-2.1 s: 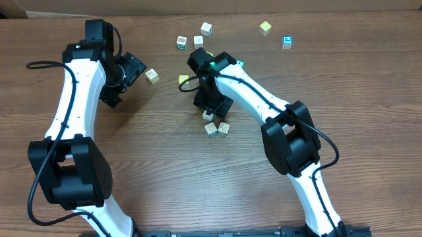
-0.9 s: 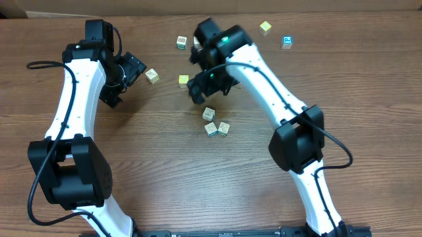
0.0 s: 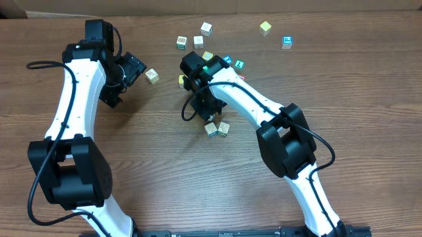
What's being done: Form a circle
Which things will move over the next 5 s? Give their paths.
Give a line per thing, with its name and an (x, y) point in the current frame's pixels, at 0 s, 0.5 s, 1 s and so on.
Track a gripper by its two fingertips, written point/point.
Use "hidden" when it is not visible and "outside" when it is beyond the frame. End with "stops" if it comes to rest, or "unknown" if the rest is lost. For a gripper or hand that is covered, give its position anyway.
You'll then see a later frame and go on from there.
white letter block with blue side: (210, 115) (210, 115) hidden (212, 115) hidden (212, 115) (213, 114) (215, 111) (229, 109) (239, 121) (241, 138)
robot's right gripper: (206, 116)/(215, 109) (207, 116)/(215, 110) (209, 117)/(218, 110) (208, 114)/(216, 107) (211, 117)/(218, 109) (206, 116)/(217, 104) (209, 112)/(214, 107) (209, 107)/(213, 103) (229, 103)/(234, 100) (233, 114)/(238, 112) (245, 135)/(250, 133)

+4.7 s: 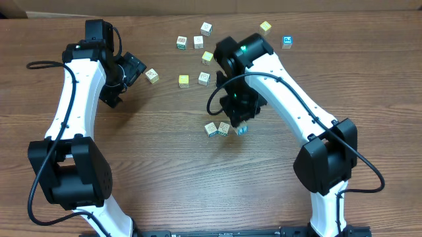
white letter block with blue side: (241, 128) (242, 144) (235, 157) (231, 152) (231, 151) hidden hidden hidden hidden hidden hidden
robot's right gripper: (238, 125)/(243, 123) (242, 139)/(247, 137) (232, 155)/(236, 152) (227, 152)/(235, 147) (222, 148)/(235, 141) (228, 140)/(243, 131) (224, 156)/(252, 143) (230, 162)/(245, 155) (232, 156)/(237, 153) (230, 150)/(234, 146) (229, 156)/(237, 146)

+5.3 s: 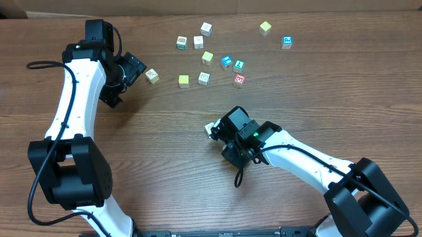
robot's right gripper: (229, 159)/(237, 148) (227, 160)/(236, 149) (227, 156)/(236, 148) (226, 154)/(234, 148) (227, 154)/(233, 150) (228, 157)/(237, 144) (220, 150)/(234, 139) (224, 155)/(236, 146) (225, 154)/(234, 147) stops

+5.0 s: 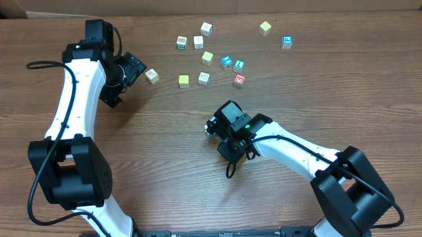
robot's right gripper: (227, 153)/(231, 148) (228, 155)/(236, 144) (228, 153)/(233, 148) (225, 155)/(235, 144) (219, 154)/(240, 135) (225, 157)/(239, 145) (228, 153)/(234, 148) (228, 152)/(233, 147) (230, 150)/(236, 143) (228, 152)/(234, 144) (225, 155)/(232, 145)

